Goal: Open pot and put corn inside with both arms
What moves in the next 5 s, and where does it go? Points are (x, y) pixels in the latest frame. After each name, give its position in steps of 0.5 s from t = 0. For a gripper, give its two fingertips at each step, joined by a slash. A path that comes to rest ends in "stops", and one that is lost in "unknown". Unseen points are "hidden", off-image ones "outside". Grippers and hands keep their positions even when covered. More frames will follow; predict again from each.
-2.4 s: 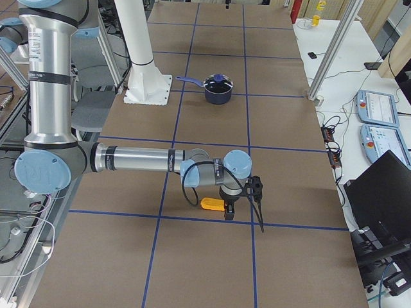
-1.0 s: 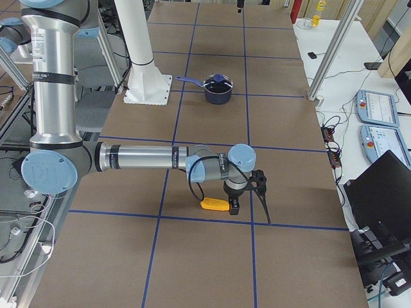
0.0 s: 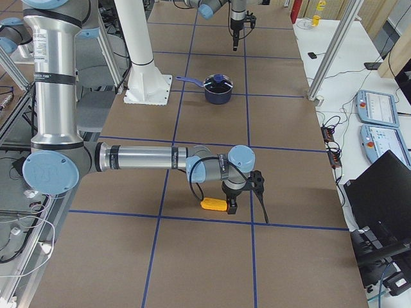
glass pot lid with blue knob: (218, 83) (218, 83) (218, 83) (218, 83) (218, 83) (218, 83) (219, 82) (227, 69) (234, 57) (240, 47) (240, 44)
robot's left gripper: (234, 42)/(234, 51) (226, 57)/(226, 66) (220, 70)/(219, 79) (217, 76)/(216, 85) (217, 78)/(217, 86) (217, 79)/(217, 85) (218, 78)/(217, 84) (225, 68)/(225, 73) (234, 51)/(233, 56) (239, 38)/(238, 43) (240, 33)/(239, 38)
robot's right gripper: (227, 189)/(229, 210) (225, 191)/(227, 211) (224, 190)/(225, 211) (223, 190)/(225, 211) (223, 190)/(224, 211) (223, 190)/(224, 211) (223, 190)/(224, 211) (220, 192)/(222, 212) (212, 197)/(215, 216) (209, 197)/(214, 216) (208, 199)/(213, 217)

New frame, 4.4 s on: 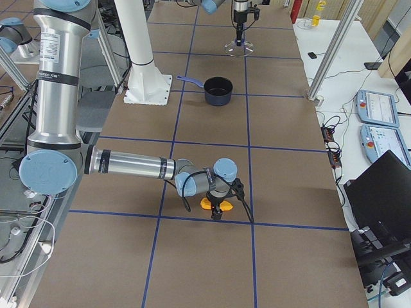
glass pot lid with blue knob: (240, 48) (240, 45) (240, 42) (240, 39) (239, 38) (239, 35) (237, 36) (234, 37) (232, 39) stops
yellow corn cob: (216, 205) (217, 205) (217, 205) (219, 203) (228, 190) (232, 158) (227, 120) (221, 90) (216, 79) (215, 76) (218, 81)
robot's left gripper: (238, 42)/(237, 47) (240, 34)/(239, 39) (239, 33)/(239, 38) (239, 32)/(238, 37) (238, 31)/(237, 36) (238, 28)/(236, 33) (236, 28)/(234, 33) (233, 31)/(231, 35) (231, 34)/(229, 38) stops
robot's right gripper: (209, 198)/(213, 216) (208, 198)/(213, 216) (208, 199)/(213, 216) (214, 201)/(217, 208) (225, 186)/(227, 194) (229, 148)/(231, 155) (224, 110)/(226, 116) (215, 78)/(217, 84) (208, 72)/(209, 78) (212, 73)/(214, 79) (215, 75)/(217, 81)

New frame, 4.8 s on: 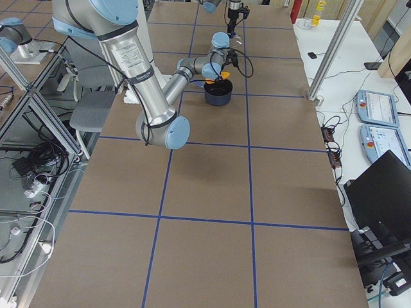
glass pot lid with blue knob: (231, 40) (231, 43) (232, 47) stops
yellow corn cob: (218, 78) (218, 85) (218, 92) (218, 94) (218, 94) (218, 94) (218, 94) (218, 94) hidden (218, 94) (218, 94)
robot's left gripper: (231, 34)/(228, 38) (230, 34)/(228, 38) (231, 37)/(228, 41) (232, 39)/(230, 43) (232, 40)/(230, 44) (232, 40)/(230, 44) (236, 34)/(233, 39) (241, 18)/(238, 23) (235, 10)/(232, 16) (233, 7)/(231, 13) (233, 7)/(230, 13)
robot's right gripper: (214, 75)/(216, 81) (216, 70)/(220, 82) (221, 68)/(225, 81) (222, 70)/(226, 83) (223, 71)/(227, 84) (226, 71)/(230, 85) (233, 75)/(236, 89) (245, 91)/(247, 105) (249, 104)/(252, 119) (255, 139)/(259, 155) (263, 160)/(267, 178)

